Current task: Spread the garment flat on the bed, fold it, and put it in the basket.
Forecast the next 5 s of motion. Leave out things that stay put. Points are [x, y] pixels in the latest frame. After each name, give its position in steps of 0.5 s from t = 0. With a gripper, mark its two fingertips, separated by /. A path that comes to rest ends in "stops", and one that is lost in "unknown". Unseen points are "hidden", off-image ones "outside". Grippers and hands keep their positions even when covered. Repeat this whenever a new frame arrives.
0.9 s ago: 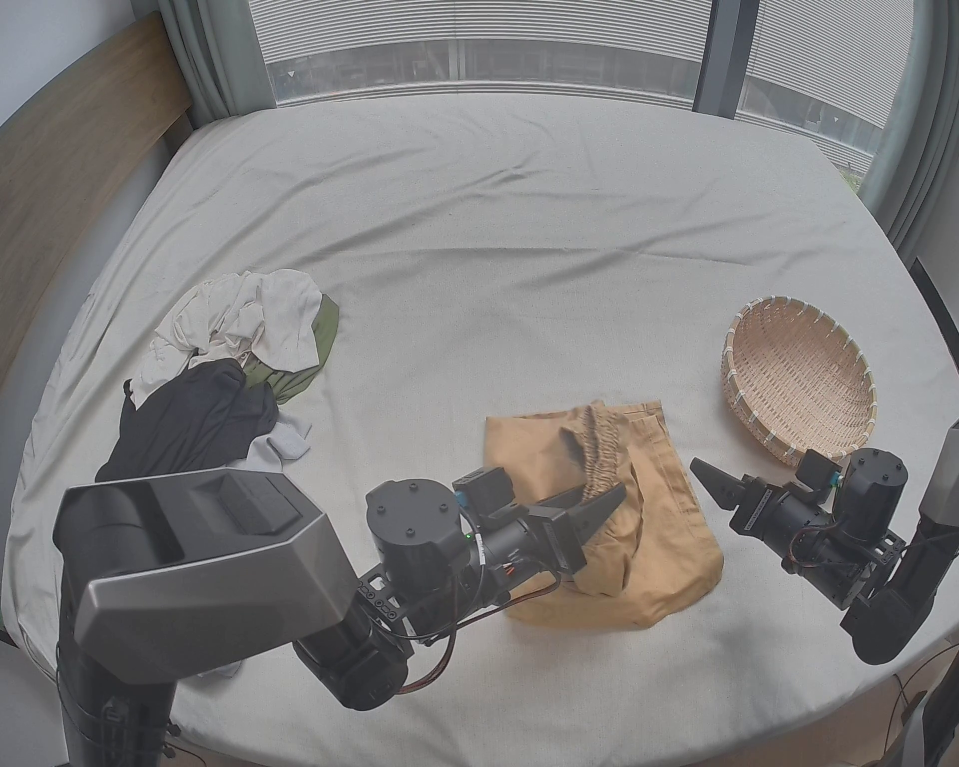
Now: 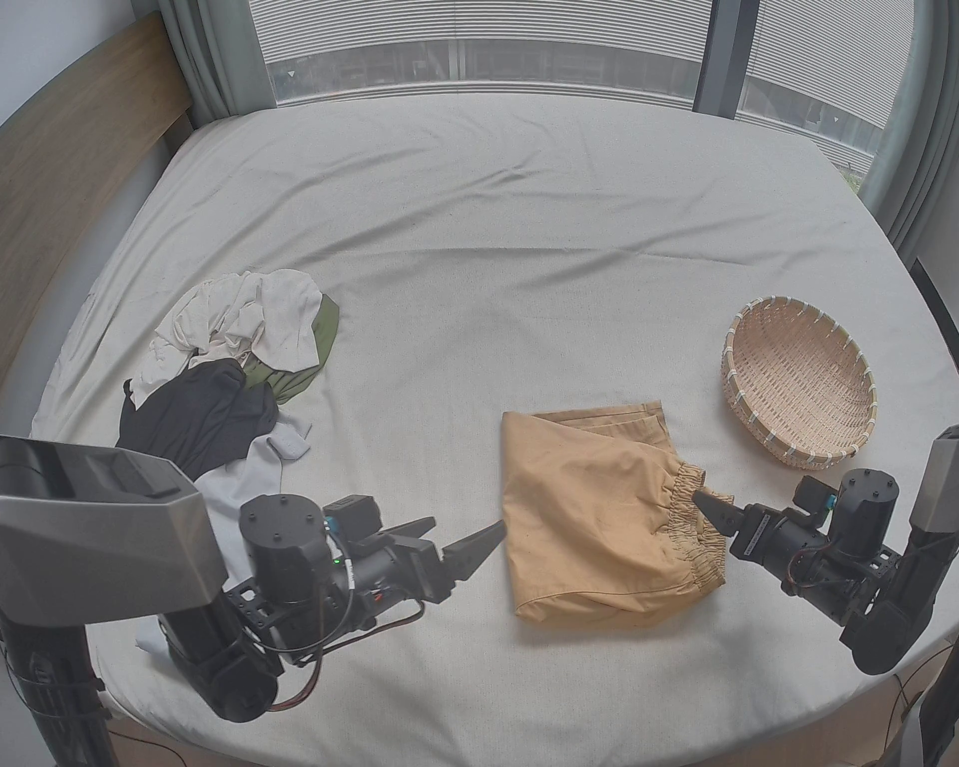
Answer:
tan shorts: [607, 518] [607, 518] [607, 518] [598, 515] [586, 511] [569, 494] [565, 447] [608, 375] [718, 314] [804, 311] [818, 336]
robot's left gripper: [425, 521]/[493, 528] [353, 529]/[420, 540] [344, 537]/[412, 550] [343, 541]/[411, 553] [339, 545]/[406, 557] [333, 551]/[400, 565] [335, 555]/[403, 570] [335, 560]/[403, 576] [336, 562]/[404, 578] [341, 566]/[409, 584] [344, 566]/[413, 584]
robot's right gripper: [700, 495]/[747, 512] [694, 549]/[741, 569] [647, 547]/[693, 570] [649, 533]/[659, 539] [622, 527]/[633, 532] [583, 484]/[594, 484] [580, 428]/[593, 423] [632, 335]/[646, 331] [750, 256]/[762, 257] [835, 261]/[846, 265] [836, 316]/[847, 320]

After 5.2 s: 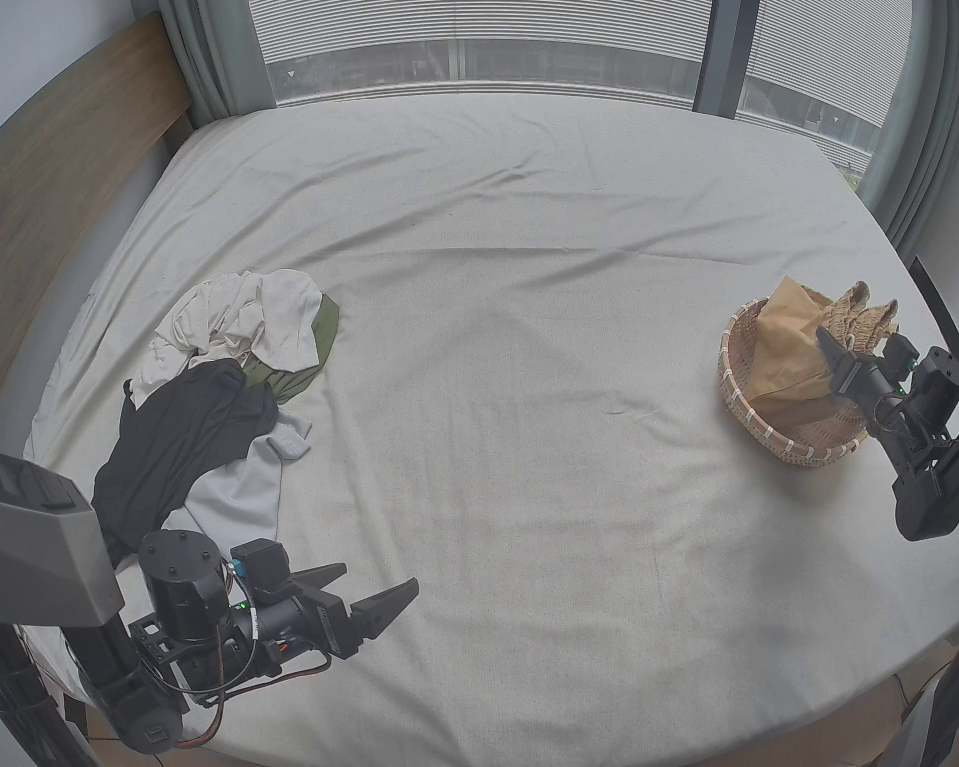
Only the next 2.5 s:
tan shorts: [817, 349] [823, 373] [823, 380] stops
robot's left gripper: [346, 566]/[415, 584] [362, 556]/[434, 580] [333, 494]/[406, 530] [153, 503]/[195, 532] [97, 643]/[148, 682] [33, 634]/[95, 666]
robot's right gripper: [819, 329]/[853, 339] [840, 331]/[886, 345] [830, 305]/[873, 309] [902, 446]/[925, 407] [922, 611]/[954, 546] [910, 633]/outside

